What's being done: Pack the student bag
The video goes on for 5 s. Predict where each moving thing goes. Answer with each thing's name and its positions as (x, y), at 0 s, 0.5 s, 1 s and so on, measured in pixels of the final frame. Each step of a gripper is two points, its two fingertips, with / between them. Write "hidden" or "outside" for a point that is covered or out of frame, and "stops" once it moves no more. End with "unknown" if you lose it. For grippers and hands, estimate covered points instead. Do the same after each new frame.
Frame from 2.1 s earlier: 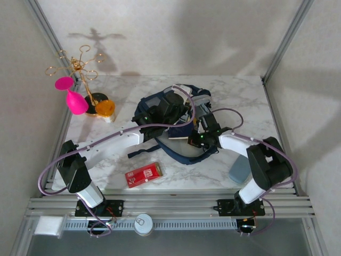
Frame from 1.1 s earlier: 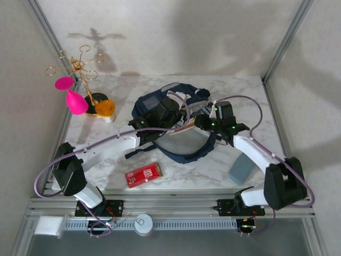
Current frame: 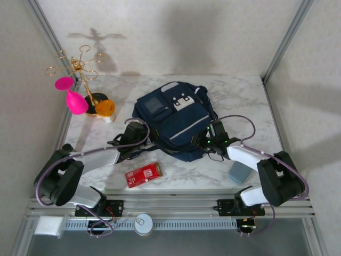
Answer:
navy blue backpack: (176, 119) (178, 116) (180, 114) (180, 114) (180, 114) (184, 112) (187, 111) stops
robot's left gripper: (144, 138)/(155, 133) (160, 136)/(169, 132) (150, 132)/(157, 127) (148, 138)/(153, 130) (151, 134)/(153, 130) (157, 129)/(157, 129) (165, 130)/(165, 130) (166, 130)/(166, 130) (166, 130)/(166, 130) stops
robot's right gripper: (194, 141)/(201, 144) (215, 120)/(222, 124) (195, 136)/(205, 139) (195, 138)/(205, 141) (195, 138)/(206, 141) (192, 138)/(203, 141) (175, 145)/(184, 146) (175, 141)/(182, 141) (178, 138)/(180, 138) (174, 139)/(180, 138) (178, 137)/(178, 137)

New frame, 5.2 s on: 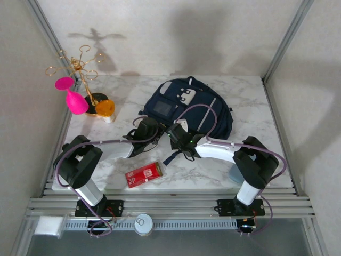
navy blue backpack: (189, 110) (187, 109) (186, 109) (181, 108) (176, 105) (175, 105) (175, 105) (175, 105) (175, 105) (175, 105) (173, 106)
robot's left gripper: (163, 127)/(163, 127) (155, 119)/(156, 118) (168, 141)/(172, 133) (168, 130)/(168, 130) (156, 118)/(156, 118) (159, 121)/(159, 121) (159, 121)/(159, 121) (159, 121)/(159, 121) (159, 122)/(159, 122) (159, 121)/(159, 121) (155, 118)/(155, 118)
robot's right gripper: (178, 138)/(179, 138) (182, 144)/(182, 143) (180, 146)/(181, 146) (185, 145)/(186, 145) (189, 148)/(190, 148) (178, 139)/(187, 139) (179, 140)/(187, 140) (185, 139)/(188, 139) (185, 139)/(189, 139) (187, 137)/(189, 137) (188, 138)/(189, 138)

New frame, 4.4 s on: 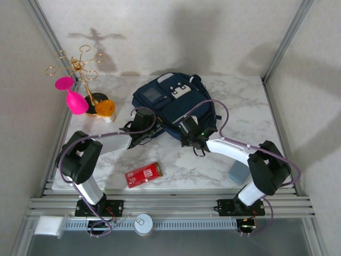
navy blue backpack: (175, 105) (174, 106) (172, 107) (172, 108) (170, 109) (165, 111) (162, 112) (161, 112) (157, 113) stops
robot's left gripper: (159, 121)/(159, 121) (157, 119)/(157, 119) (155, 132)/(162, 124) (172, 136)/(174, 131) (159, 132)/(159, 132) (142, 132)/(148, 125) (159, 145)/(164, 134) (157, 139)/(157, 139) (129, 134)/(129, 134) (136, 138)/(141, 130) (149, 141)/(153, 133)
robot's right gripper: (186, 138)/(188, 138) (191, 137)/(193, 137) (183, 141)/(184, 141) (183, 141)/(184, 141) (193, 138)/(194, 138) (184, 140)/(184, 140) (179, 142)/(180, 142) (182, 141)/(183, 141) (192, 133)/(192, 133) (181, 139)/(185, 137) (173, 139)/(179, 136)

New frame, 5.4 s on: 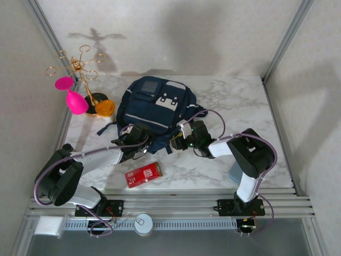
navy blue backpack: (156, 113) (157, 111) (156, 112) (155, 112) (155, 112) (155, 112) (157, 114) (157, 115) (158, 115) (162, 115) (171, 115)
robot's left gripper: (150, 136)/(150, 136) (151, 134)/(151, 134) (146, 135)/(146, 135) (146, 135)/(146, 135) (146, 135)/(146, 135) (146, 135)/(146, 135) (148, 137)/(148, 137) (141, 131)/(146, 127) (137, 131)/(142, 127) (140, 133)/(145, 129) (149, 120)/(154, 116)
robot's right gripper: (171, 141)/(176, 137) (178, 134)/(179, 133) (190, 128)/(190, 128) (171, 139)/(174, 135) (170, 134)/(172, 133) (182, 128)/(183, 128) (186, 126)/(189, 126) (183, 109)/(191, 111) (181, 104)/(189, 107) (185, 105)/(185, 105) (203, 116)/(203, 116)

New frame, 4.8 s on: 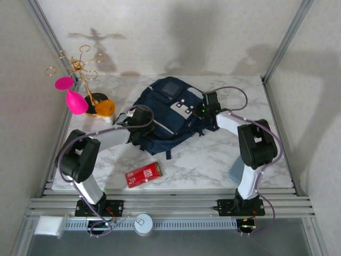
navy blue backpack: (167, 115) (177, 115) (177, 115) (176, 115) (176, 115) (176, 115) (176, 114) (177, 113) stops
robot's left gripper: (146, 127)/(151, 124) (149, 112)/(156, 108) (161, 122)/(169, 118) (179, 126)/(188, 128) (180, 123)/(192, 124) (161, 131)/(172, 130) (164, 131)/(175, 130) (166, 145)/(174, 145) (157, 126)/(165, 124) (150, 141)/(154, 140) (149, 142)/(153, 141)
robot's right gripper: (197, 111)/(197, 111) (203, 123)/(203, 123) (202, 123)/(203, 123) (202, 122)/(202, 122) (202, 121)/(202, 121) (201, 117)/(201, 117) (201, 116)/(201, 116) (204, 113)/(206, 116) (192, 115)/(202, 118) (168, 133)/(176, 123) (164, 134)/(168, 121)

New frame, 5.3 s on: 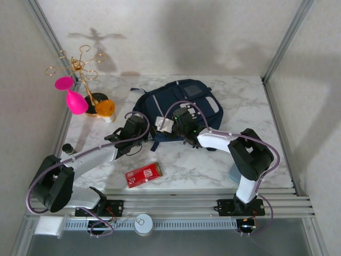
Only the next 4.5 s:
robot's left gripper: (148, 132)/(152, 131) (148, 124)/(150, 123) (154, 125)/(161, 125) (169, 132)/(175, 135) (168, 129)/(175, 132) (174, 123)/(182, 127) (174, 124)/(176, 124) (171, 125)/(171, 125) (168, 126)/(168, 126) (169, 127)/(169, 127)
robot's right gripper: (163, 127)/(164, 122) (168, 117)/(169, 116) (169, 116)/(169, 115) (168, 114)/(169, 113) (168, 111)/(169, 110) (167, 110)/(168, 109) (167, 110)/(168, 110) (168, 111)/(169, 110) (170, 116)/(177, 108) (186, 124)/(193, 133)

